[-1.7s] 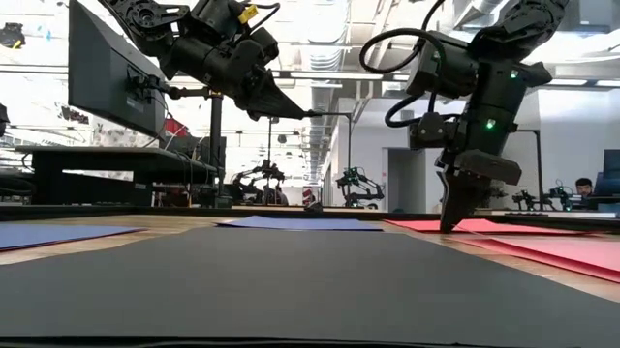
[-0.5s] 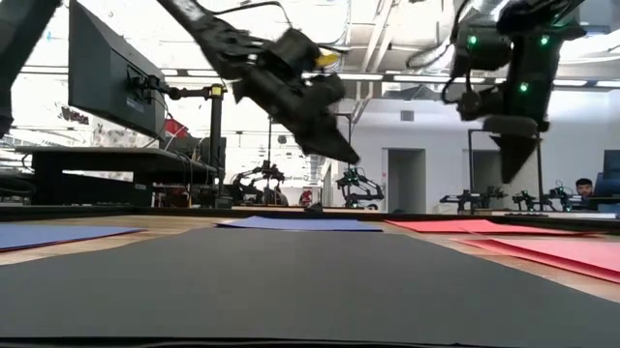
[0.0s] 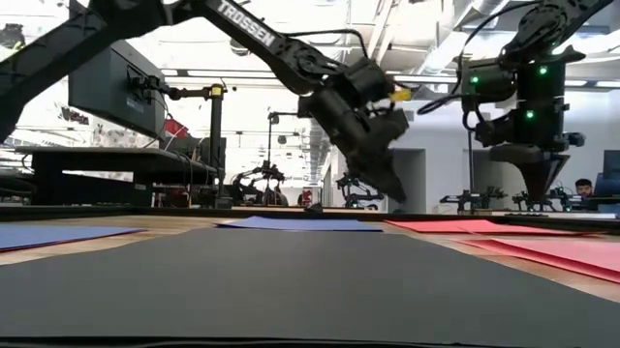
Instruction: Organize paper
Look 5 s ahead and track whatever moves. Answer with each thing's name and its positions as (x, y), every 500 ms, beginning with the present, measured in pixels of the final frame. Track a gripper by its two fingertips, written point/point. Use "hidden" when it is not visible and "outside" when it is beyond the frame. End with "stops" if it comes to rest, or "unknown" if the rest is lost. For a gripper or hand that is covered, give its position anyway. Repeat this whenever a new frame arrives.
robot's left gripper: (402, 199)/(402, 199) (398, 223)/(398, 223) (397, 231)/(397, 231) (400, 233)/(400, 233) (402, 233)/(402, 233) (403, 233)/(403, 233) (406, 233)/(406, 233) (407, 233)/(407, 233) (392, 236)/(392, 236) (387, 198)/(387, 198) (427, 117)/(427, 117)
robot's right gripper: (535, 200)/(535, 200) (570, 213)/(570, 213) (580, 233)/(580, 233) (578, 235)/(578, 235) (577, 236)/(577, 236) (575, 236)/(575, 236) (572, 236)/(572, 236) (569, 236)/(569, 236) (577, 236)/(577, 236) (580, 220)/(580, 220) (547, 199)/(547, 199)

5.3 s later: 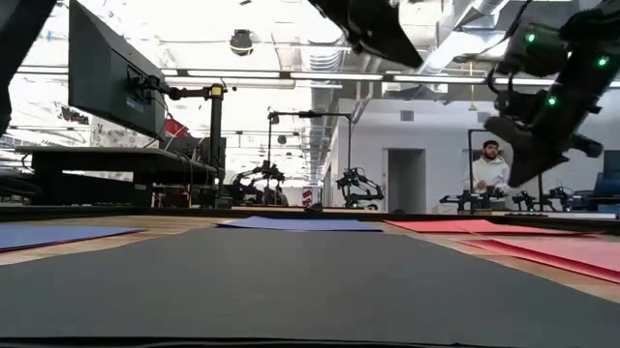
blue paper sheet: (29, 234) (29, 234) (29, 234) (29, 234) (29, 234) (29, 234) (29, 234) (29, 234) (29, 221) (44, 180) (44, 173)
robot's left gripper: (421, 67)/(421, 67) (336, 26)/(336, 26) (238, 50)/(238, 50) (58, 115)/(58, 115) outside outside outside outside outside outside outside
robot's right gripper: (513, 186)/(513, 186) (468, 108)/(468, 108) (460, 36)/(460, 36) (415, 7)/(415, 7) outside outside outside outside outside outside (92, 87)/(134, 90)

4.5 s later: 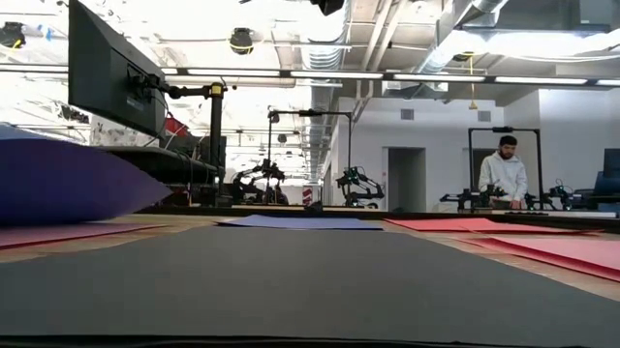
blue paper sheet: (44, 180) (44, 173) (44, 166) (44, 167) (44, 167) (47, 152) (50, 138) (67, 119) (133, 87) (201, 78) (281, 111)
robot's right gripper: outside (92, 87)/(134, 90) (58, 110)/(99, 98) (81, 129)/(112, 107) (89, 142)/(114, 123) (98, 149)/(106, 142) (98, 127)/(98, 127) (102, 76)/(102, 76) (169, 35)/(169, 35) outside (296, 48)/(296, 48)

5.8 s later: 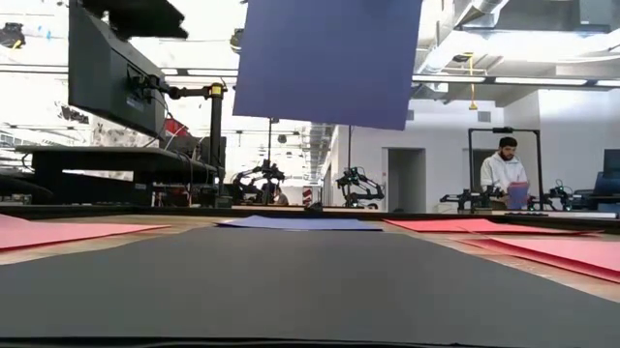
blue paper sheet: (328, 50) (314, 16) (316, 10) (317, 5) (315, 4) (314, 6) (315, 38) (297, 118) (295, 133) (294, 135) (292, 138)
robot's left gripper: (188, 31)/(186, 17) (196, 50)/(192, 31) (219, 51)/(216, 32) (257, 39)/(257, 21) (252, 15)/outside outside (255, 14)/(255, 14) (248, 29)/(248, 29) (251, 36)/(251, 36) stops
robot's right gripper: outside outside outside outside outside outside outside (401, 15)/(401, 15) (380, 23)/(380, 33) (386, 59)/(384, 80) (362, 74)/(357, 100)

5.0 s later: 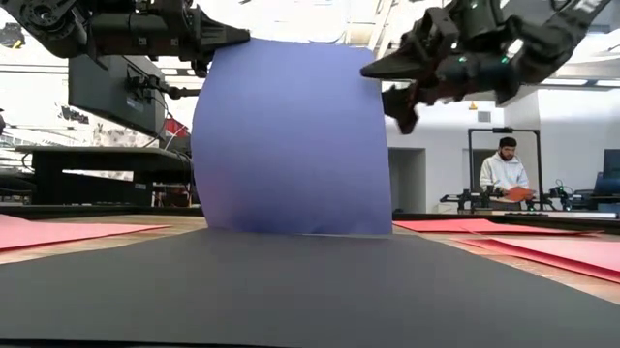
blue paper sheet: (292, 138) (290, 139) (291, 131) (292, 133) (295, 139) (300, 145) (304, 151) (305, 131) (298, 106) (285, 79) (283, 65)
robot's left gripper: (250, 36)/(250, 36) (250, 36)/(250, 36) (227, 24)/(225, 14) (203, 93)/(200, 81) (205, 112)/(201, 100) (225, 133)/(223, 121) (238, 148)/(239, 137) (234, 128)/(230, 115) (221, 100)/(213, 86) (197, 99)/(186, 86) (195, 91)/(180, 78)
robot's right gripper: (362, 74)/(357, 100) (331, 96)/(331, 97) (333, 81)/(333, 81) (333, 82)/(333, 82) (333, 83)/(333, 83) (333, 83)/(333, 83) (333, 87)/(333, 87) (328, 75)/(328, 75) (310, 40)/(310, 40) (300, 4)/(300, 4) outside

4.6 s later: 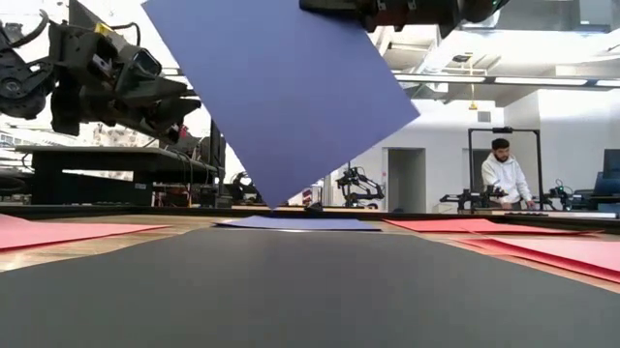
blue paper sheet: (282, 73) (283, 63) (284, 62) (286, 74) (289, 101) (292, 125) (294, 138) (310, 159) (289, 172) (294, 170) (305, 170)
robot's left gripper: (198, 100)/(186, 87) (199, 90)/(185, 79) (216, 83)/(207, 73) (228, 66)/(227, 65) (245, 62)/(245, 62) (253, 87)/(253, 87) (252, 87)/(252, 87) (253, 114)/(253, 114) (263, 116)/(263, 116) (265, 113)/(265, 113) (263, 120)/(263, 120)
robot's right gripper: (299, 1)/(299, 1) outside outside (299, 2)/(299, 2) (309, 48)/(309, 48) (320, 80)/(320, 80) (325, 90)/(325, 90) (337, 121)/(337, 121) (328, 151)/(328, 151) (329, 140)/(329, 140) (331, 140)/(331, 140)

